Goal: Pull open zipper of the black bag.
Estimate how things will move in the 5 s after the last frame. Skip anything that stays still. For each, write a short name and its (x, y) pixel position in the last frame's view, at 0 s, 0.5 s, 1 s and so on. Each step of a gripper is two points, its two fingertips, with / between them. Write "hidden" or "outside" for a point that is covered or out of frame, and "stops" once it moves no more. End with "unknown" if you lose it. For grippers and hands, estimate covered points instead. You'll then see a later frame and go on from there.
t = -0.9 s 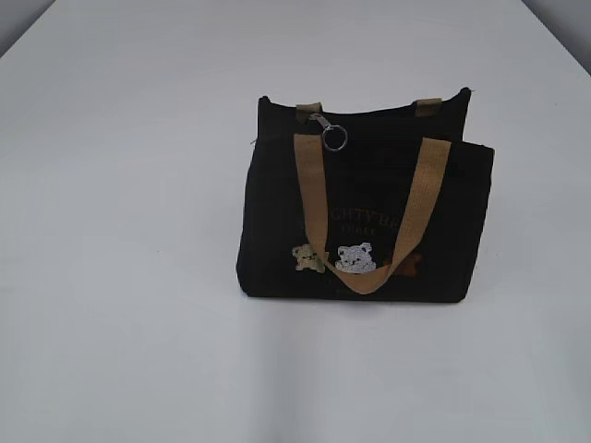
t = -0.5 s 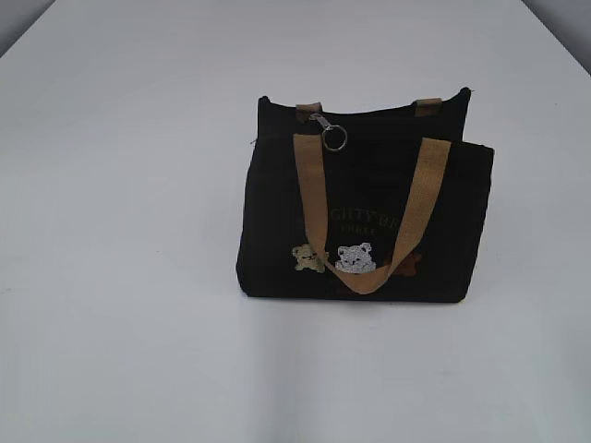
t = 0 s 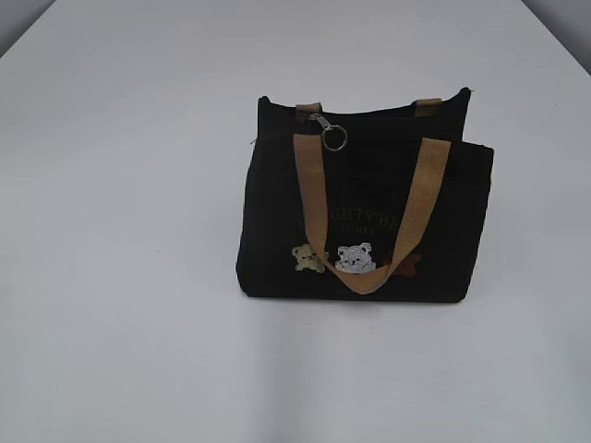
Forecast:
black tote bag: (364, 201) (364, 201) (364, 201) (364, 201) (362, 201) (352, 206) (334, 209) stops
metal zipper pull with ring: (330, 132) (330, 132) (330, 132) (330, 132) (329, 133) (314, 144) (294, 143) (323, 119) (392, 110) (407, 135) (410, 140)
robot's left gripper: outside outside (138, 172)/(156, 196) (232, 152)/(248, 182) (284, 177)/(286, 181) (268, 192)/(270, 196) (250, 189)/(252, 192) (250, 189)/(252, 193) (250, 189)/(252, 193) (246, 190)/(249, 194) (160, 205)/(187, 216)
robot's right gripper: outside outside outside outside outside (443, 104)/(462, 83) (300, 143)/(315, 119) (289, 156)/(300, 140) (400, 94)/(400, 94) (436, 145)/(456, 142) outside

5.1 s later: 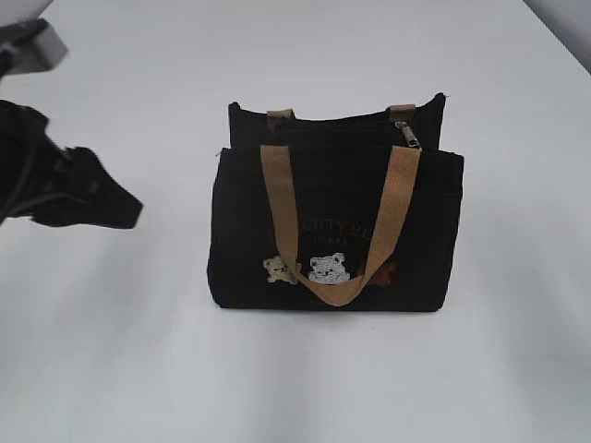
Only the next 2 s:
robot's left gripper: (121, 204)/(147, 210) outside outside stops

